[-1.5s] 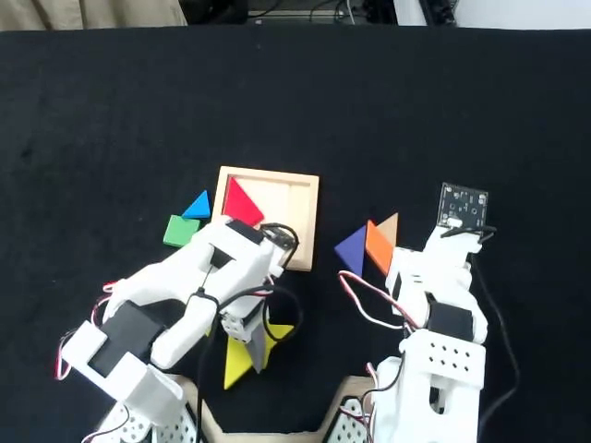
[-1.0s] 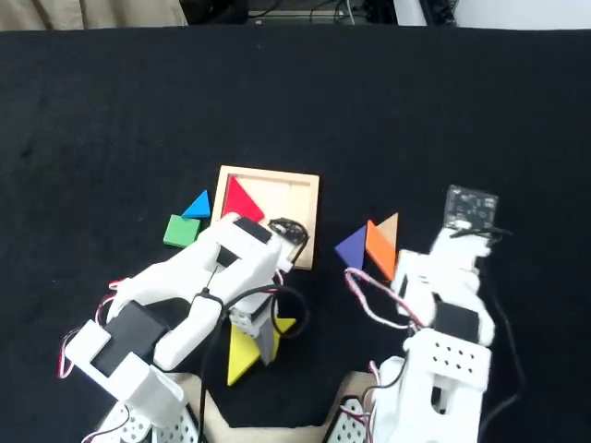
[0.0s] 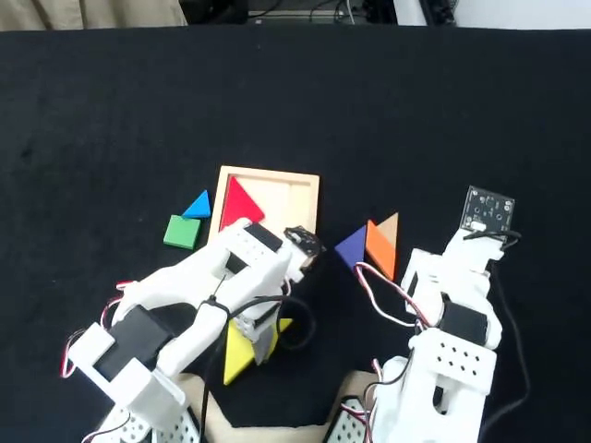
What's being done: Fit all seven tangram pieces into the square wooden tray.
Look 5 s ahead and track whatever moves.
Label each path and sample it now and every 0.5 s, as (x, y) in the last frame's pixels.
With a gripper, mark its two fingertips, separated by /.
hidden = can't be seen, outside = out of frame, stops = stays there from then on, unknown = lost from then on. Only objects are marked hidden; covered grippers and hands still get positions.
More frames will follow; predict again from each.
yellow large triangle: (248, 340) (257, 302) (266, 264) (271, 228) (277, 224) (280, 226) (283, 232) (285, 238) (283, 239) (278, 240) (269, 241)
left gripper: (258, 365)/(266, 359) (259, 325)/(267, 321) (260, 286)/(267, 283) (260, 250)/(267, 248) (270, 245)/(277, 243) (275, 246)/(283, 243) (277, 232)/(299, 222) (280, 216)/(319, 197) (295, 226)/(317, 216) (277, 226)/(289, 218) (208, 211)/(220, 197)
right gripper: (437, 290)/(445, 284) (438, 290)/(446, 284) (439, 290)/(448, 284) (440, 290)/(449, 284) (439, 289)/(447, 284) (437, 289)/(445, 283) (437, 289)/(446, 283) (438, 289)/(446, 283) (446, 289)/(454, 284) (441, 281)/(449, 276) (417, 259)/(425, 254)

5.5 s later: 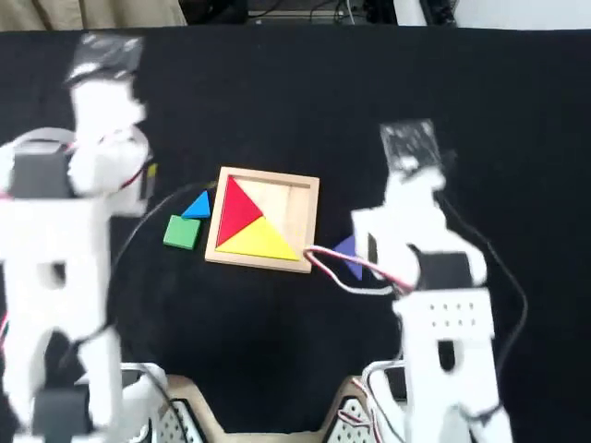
yellow large triangle: (260, 242) (260, 242) (260, 242) (260, 247) (264, 269) stops
square wooden tray: (264, 220) (264, 220) (264, 220) (264, 225) (264, 246) stops
red large triangle: (236, 213) (236, 213) (236, 213) (236, 218) (233, 245) stops
left gripper: (139, 196)/(152, 175) (126, 232)/(139, 213) (116, 260)/(129, 242) (116, 258)/(131, 237) (116, 258)/(131, 236) (116, 258)/(132, 236) (113, 260)/(127, 229) stops
right gripper: (392, 237)/(401, 232) (330, 210)/(338, 204) (278, 189)/(286, 183) (268, 194)/(275, 189) (248, 211)/(255, 206) (297, 197)/(307, 189) (377, 233)/(391, 225) (370, 253)/(389, 239) (371, 258)/(396, 242) (369, 264)/(393, 244) (369, 265)/(392, 244)

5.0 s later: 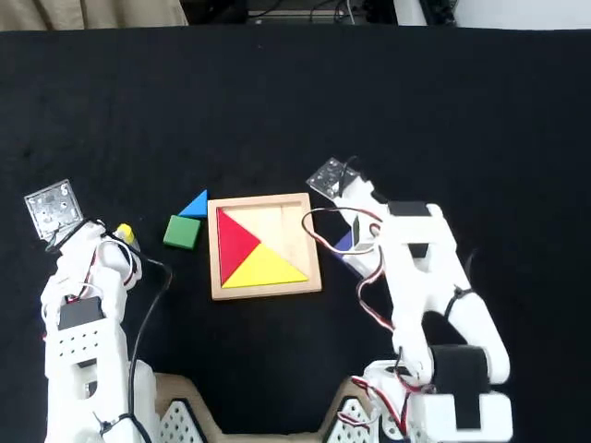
orange parallelogram: hidden hidden hidden hidden hidden (389, 272) (386, 297) (386, 297) (386, 296) (386, 290) (385, 289)
right gripper: (369, 265)/(392, 244) (370, 266)/(389, 242) (371, 265)/(391, 243) (373, 262)/(394, 246) (384, 269)/(404, 258) (385, 281)/(406, 275) (377, 296)/(399, 289) (377, 302)/(399, 291) (374, 301)/(397, 288) (373, 296)/(397, 283) (372, 294)/(397, 282)

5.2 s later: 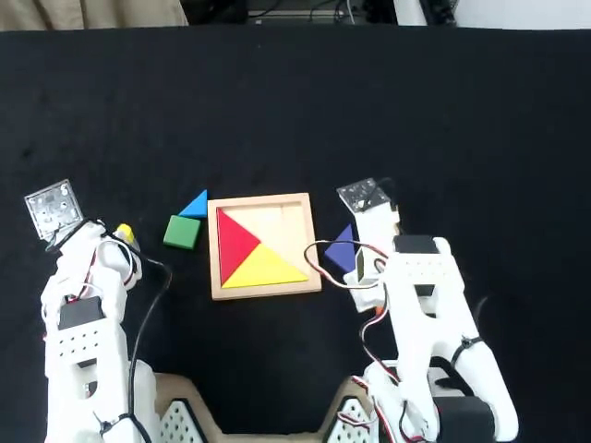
orange parallelogram: (385, 289) (385, 290) (385, 291) (385, 291) (385, 292) (385, 293) (383, 293) (382, 289) (378, 289) (347, 272) (316, 255)
right gripper: (370, 293)/(396, 281) (373, 293)/(398, 281) (373, 293)/(398, 281) (373, 295)/(398, 282) (374, 296)/(398, 283) (374, 297)/(398, 284) (374, 297)/(393, 286) (373, 293)/(392, 282) (370, 292)/(387, 281) (339, 275)/(356, 265) (308, 259)/(325, 248)

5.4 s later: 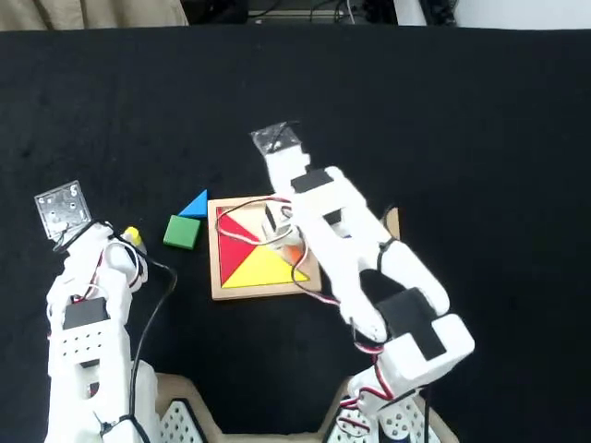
orange parallelogram: (291, 241) (290, 243) (291, 241) hidden hidden hidden (301, 235) (298, 241) (300, 248) stops
right gripper: (284, 246)/(300, 234) (282, 248)/(299, 237) (280, 248)/(299, 236) (279, 251)/(299, 238) (279, 257)/(298, 241) (291, 243)/(309, 230) (290, 226)/(309, 216) (300, 225)/(317, 215) (297, 227)/(313, 217) (298, 235)/(315, 224) (325, 238)/(343, 228)

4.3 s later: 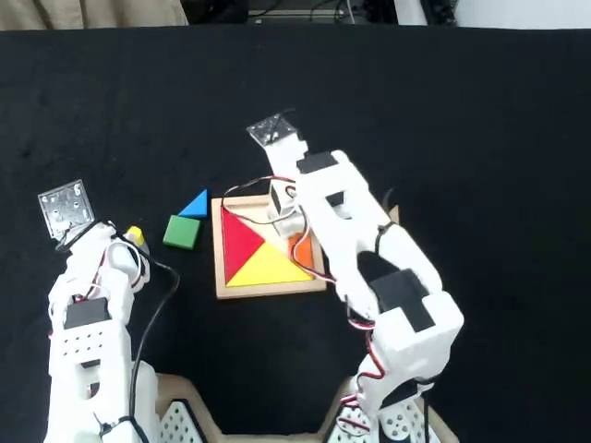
right gripper: (287, 234)/(304, 222) (315, 237)/(332, 226) (342, 240)/(359, 230) (341, 255)/(364, 240) (331, 260)/(356, 244) (332, 259)/(356, 244) (332, 256)/(356, 241) (332, 253)/(356, 239) (329, 251)/(353, 237) stops

